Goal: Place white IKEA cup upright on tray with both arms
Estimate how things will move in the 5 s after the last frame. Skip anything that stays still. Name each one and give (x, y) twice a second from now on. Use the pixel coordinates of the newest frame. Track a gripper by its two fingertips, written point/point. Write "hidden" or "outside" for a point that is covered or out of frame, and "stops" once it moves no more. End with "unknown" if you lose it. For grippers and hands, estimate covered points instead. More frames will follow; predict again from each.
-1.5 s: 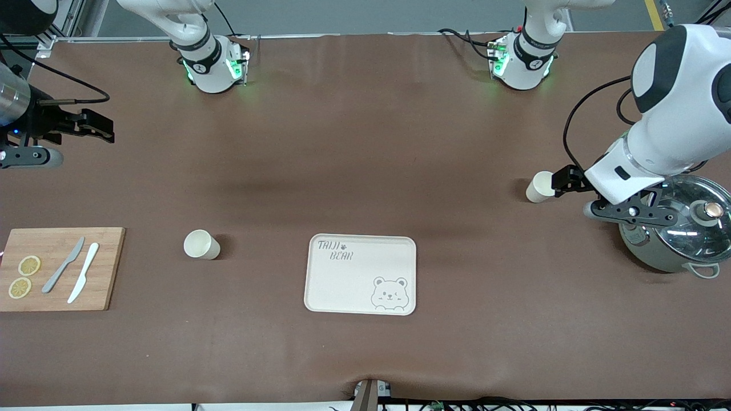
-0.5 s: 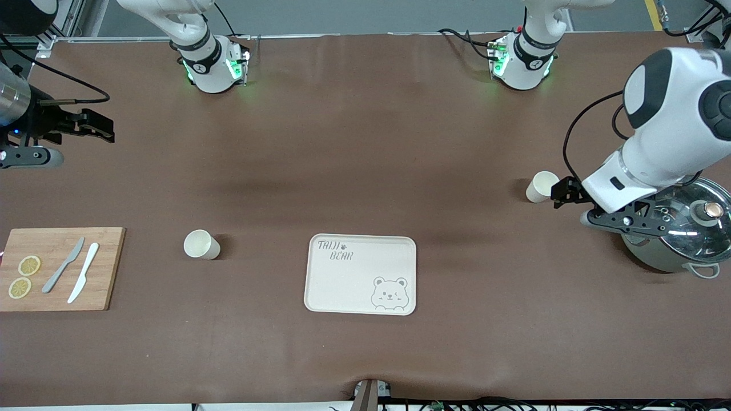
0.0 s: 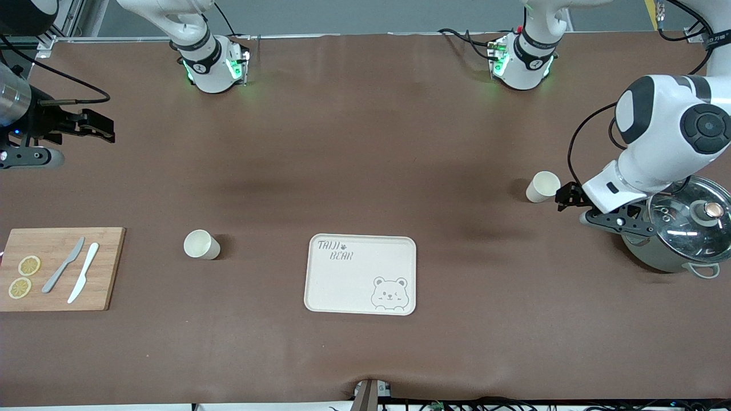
robot's left gripper: (560, 209)/(599, 218) (556, 203)/(592, 212) (553, 196)/(587, 204) (546, 193)/(578, 200) (548, 190)/(580, 197) (561, 188)/(592, 196) (556, 187)/(587, 195) (546, 187)/(577, 195) (545, 187)/(576, 195) (544, 186)/(574, 194) (548, 190)/(565, 195)
robot's right gripper: (64, 140)/(112, 138) (64, 140)/(112, 138) (64, 140)/(112, 138) (64, 140)/(113, 138) (65, 140)/(113, 138) (65, 140)/(113, 138) (65, 140)/(113, 138) (65, 140)/(113, 138) (62, 140)/(111, 138) (58, 146)/(106, 145) (56, 184)/(100, 185)

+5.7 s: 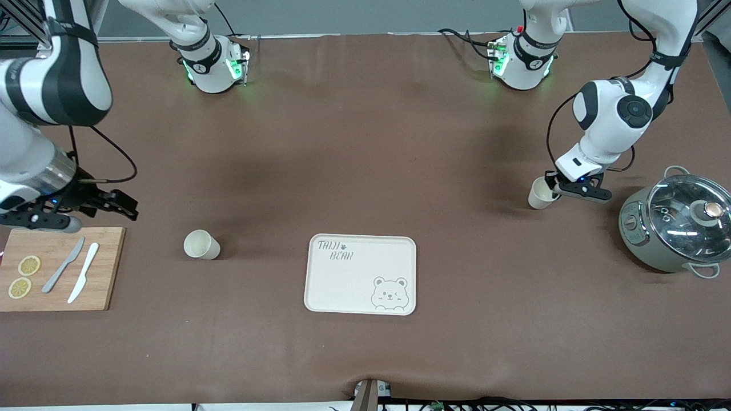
white cup: (543, 193) (515, 202) (477, 210) (446, 226) (422, 239) (403, 244) (391, 248) (389, 250) stops
robot's left gripper: (553, 197)/(555, 197) (527, 207)/(528, 208) (489, 213)/(491, 214) (450, 230)/(451, 230) (432, 243)/(433, 243) (410, 246)/(411, 247) (399, 252)/(400, 252) (395, 254)/(396, 254) (397, 257)/(398, 257) (395, 259)/(399, 260) (385, 258)/(410, 261)
robot's right gripper: (97, 215)/(135, 217) (128, 234)/(164, 237) (146, 246)/(178, 248) (145, 250)/(177, 251) (152, 251)/(183, 253) (159, 247)/(190, 248) (164, 245)/(194, 246) (165, 247)/(195, 248) (167, 248)/(197, 249) (170, 249)/(200, 250) (175, 251)/(198, 251)

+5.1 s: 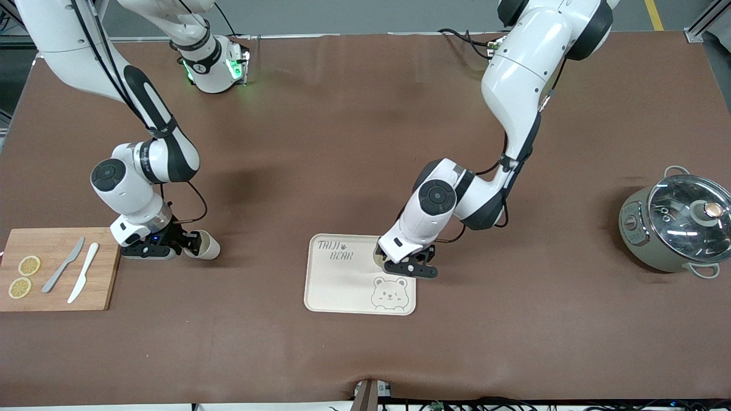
white cup: (202, 244) (199, 246) (195, 247) (194, 238) (221, 230) (273, 238) (306, 254) (318, 264) (323, 265) (328, 264) (333, 262)
robot's left gripper: (384, 258)/(411, 262) (385, 260)/(416, 264) (427, 262)/(463, 264) (501, 272)/(539, 277) (548, 274)/(585, 281) (548, 275)/(584, 281) (557, 236)/(597, 241) (571, 195)/(616, 199) (580, 161)/(628, 165) stops
robot's right gripper: (179, 252)/(196, 252) (191, 254)/(192, 254) (189, 254)/(191, 254) (172, 239)/(174, 239) (208, 229)/(210, 229) (266, 233)/(268, 234) (304, 251)/(306, 252) (310, 261)/(312, 261) (316, 262)/(317, 263) (323, 262)/(324, 262) (324, 262)/(326, 263)

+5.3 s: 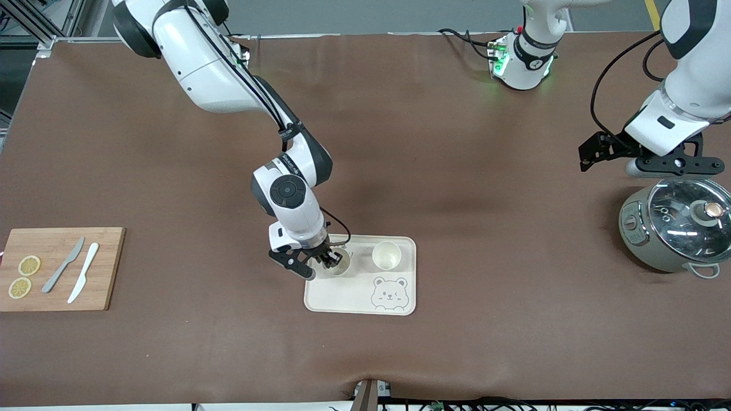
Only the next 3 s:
robot's left gripper: (583, 168)/(628, 171) (602, 148)/(650, 149) (605, 146)/(653, 148) (607, 160)/(655, 162) (612, 162)/(661, 166) stops
robot's right gripper: (320, 260)/(329, 265) (309, 257)/(335, 271) (300, 247)/(328, 262) (244, 197)/(280, 210) (115, 167)/(156, 174) (98, 163)/(135, 169) (100, 162)/(138, 168)

